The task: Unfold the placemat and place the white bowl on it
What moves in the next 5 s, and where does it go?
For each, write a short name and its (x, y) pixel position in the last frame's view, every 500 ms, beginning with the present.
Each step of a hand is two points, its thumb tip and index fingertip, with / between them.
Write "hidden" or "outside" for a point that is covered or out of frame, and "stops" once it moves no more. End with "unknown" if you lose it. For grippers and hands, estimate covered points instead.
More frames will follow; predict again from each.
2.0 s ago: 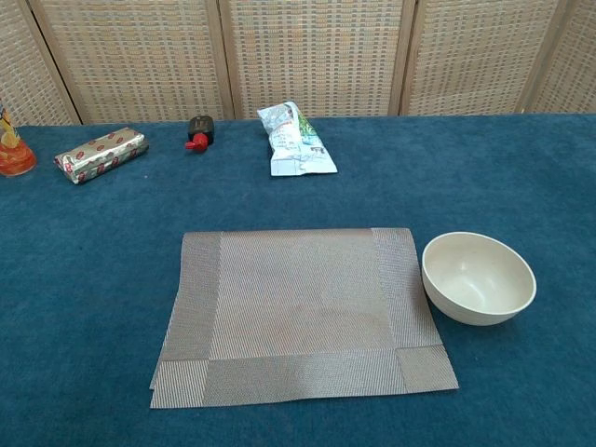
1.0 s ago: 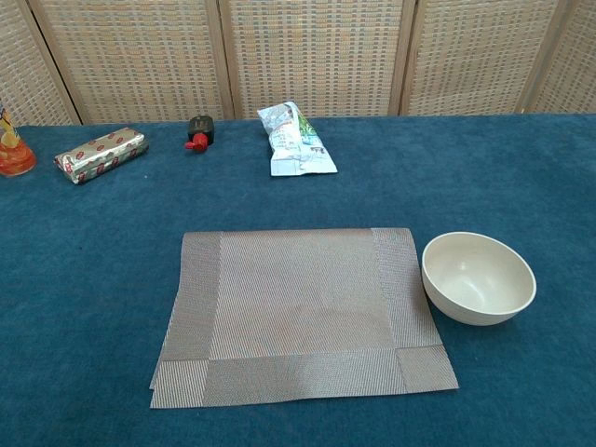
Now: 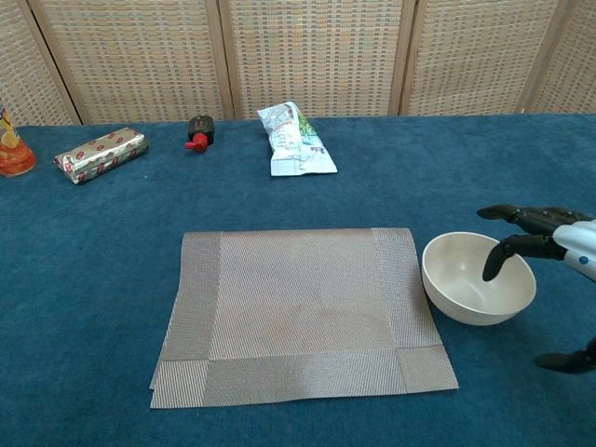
white bowl: (479, 278) (479, 278) (479, 276) (483, 260) (502, 230) (572, 188) (594, 195) (594, 209) stops
right robot hand: (536, 360)/(487, 277) (509, 352)/(483, 293) (484, 338)/(479, 302) (474, 310)/(486, 288) (491, 277)/(504, 256) (566, 231)/(577, 207) outside outside outside outside outside

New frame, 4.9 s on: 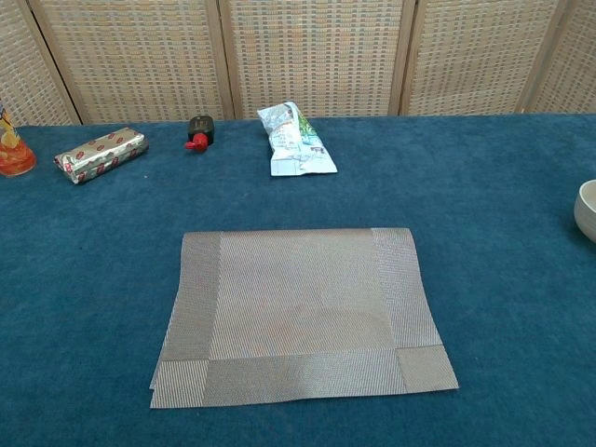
grey-brown woven placemat: (301, 316) (301, 316) (301, 316) (301, 316) (301, 316) (301, 316) (304, 312) (306, 309) (306, 310) (305, 309) (301, 302)
left robot hand: outside (84, 362)/(175, 231) (99, 398)/(194, 274) (125, 415)/(216, 298) (142, 413)/(226, 301) (150, 412)/(237, 303) (166, 392)/(237, 315) (174, 379)/(217, 341) (174, 373)/(185, 369) (176, 335)/(187, 336) (180, 237)/(191, 232)

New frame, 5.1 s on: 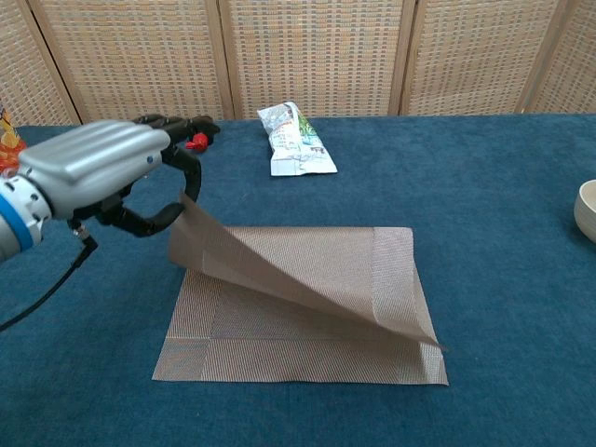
grey-brown woven placemat: (299, 300) (302, 247) (301, 275) stops
left robot hand: (181, 206)/(191, 199) (188, 122)/(197, 107) (177, 132)/(207, 77) (158, 146)/(190, 66) (102, 170)/(142, 68) outside outside outside outside outside outside
right robot hand: outside outside outside outside outside outside (590, 381)/(512, 245) (500, 401)/(439, 275) (452, 404)/(402, 282) (432, 400)/(391, 284) (423, 384)/(387, 286)

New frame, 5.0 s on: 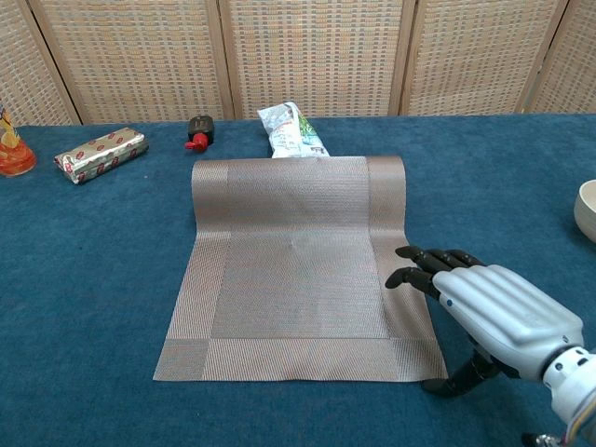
grey-brown woven placemat: (300, 273) (295, 267) (295, 268) (292, 264) (293, 264) (324, 286) (398, 286) (463, 267) (481, 271) stops
left robot hand: outside outside outside outside outside outside outside outside outside (0, 222)/(34, 94) (118, 206)/(176, 96)
right robot hand: (423, 384)/(387, 286) (421, 346)/(388, 280) (419, 355)/(418, 331) (413, 334)/(414, 325) (416, 332)/(418, 322) (481, 327)/(484, 316) (571, 258)/(573, 247) outside outside outside outside

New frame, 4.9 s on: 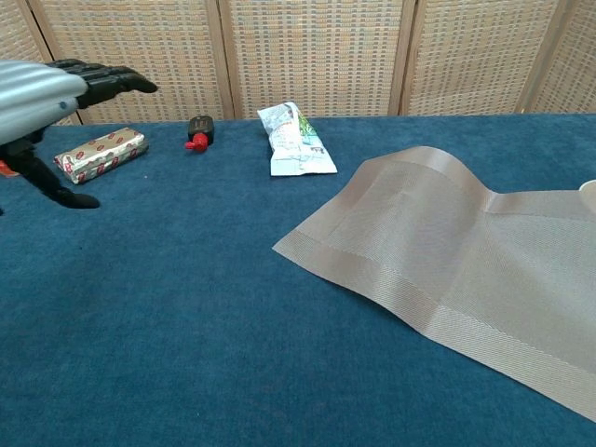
grey-brown woven placemat: (482, 273) (482, 273) (482, 273) (482, 273) (482, 273) (494, 274) (501, 276) (485, 279) (452, 288) (405, 306) (371, 325)
left robot hand: (98, 204)/(155, 89) (190, 219)/(251, 124) (249, 242)/(308, 164) (276, 256)/(336, 185) (279, 258)/(344, 190) (305, 252)/(362, 193) (326, 236)/(358, 209) (314, 233)/(329, 224) (271, 235)/(291, 224) (210, 281)/(236, 268) (161, 339)/(194, 324)

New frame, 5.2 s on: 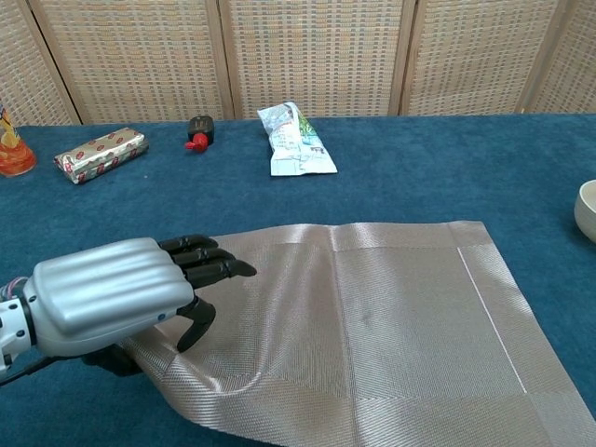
grey-brown woven placemat: (361, 332) (344, 341) (338, 342) stops
left robot hand: (144, 365)/(181, 349) (128, 390)/(171, 368) (84, 396)/(211, 304) (72, 378)/(192, 300) (103, 354)/(203, 324) (162, 375)/(252, 369) (178, 395)/(264, 391) (160, 370)/(247, 337) (115, 295)/(204, 200) (15, 244)/(78, 132) (0, 228)/(48, 107)

